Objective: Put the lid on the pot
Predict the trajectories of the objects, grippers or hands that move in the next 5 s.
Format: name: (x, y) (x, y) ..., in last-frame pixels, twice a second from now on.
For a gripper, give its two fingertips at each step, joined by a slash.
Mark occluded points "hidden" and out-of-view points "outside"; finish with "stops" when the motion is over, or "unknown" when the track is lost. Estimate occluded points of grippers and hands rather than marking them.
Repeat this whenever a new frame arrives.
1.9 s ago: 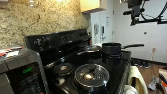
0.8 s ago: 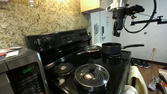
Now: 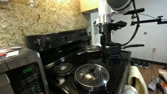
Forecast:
gripper: (103, 51)/(107, 53) (103, 50)/(104, 55) (104, 55)/(102, 62) (102, 62)/(97, 70) (97, 65)/(90, 74) (95, 67)/(90, 73) (96, 66)/(91, 71) (96, 65)/(90, 71) (96, 64)/(88, 72) (96, 64)/(87, 71) (96, 66)/(89, 72)

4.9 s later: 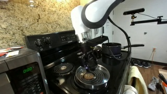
glass lid with black knob: (93, 75) (92, 73) (92, 71) (92, 67) (92, 55) (95, 44) (101, 37) (107, 36) (110, 38) (110, 40) (111, 42)
gripper: (96, 65)/(88, 71) (95, 67)/(90, 71) (95, 66)/(90, 70) (95, 59)/(90, 63) (95, 47)/(90, 50) (98, 37)/(93, 39) (104, 30)/(100, 32) (109, 30)/(105, 32) (112, 33)/(109, 35) (113, 36)/(109, 37) (113, 37)/(109, 39)

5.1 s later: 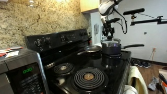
gripper: (113, 38)/(109, 39) (113, 38)/(109, 39) (113, 37)/(109, 39) (113, 38)/(109, 39) (113, 39)/(109, 40) (113, 41)/(109, 42) (114, 41)/(109, 43) (114, 41)/(110, 42) (116, 40)/(109, 42) (114, 36)/(108, 39) (106, 33)/(101, 36)

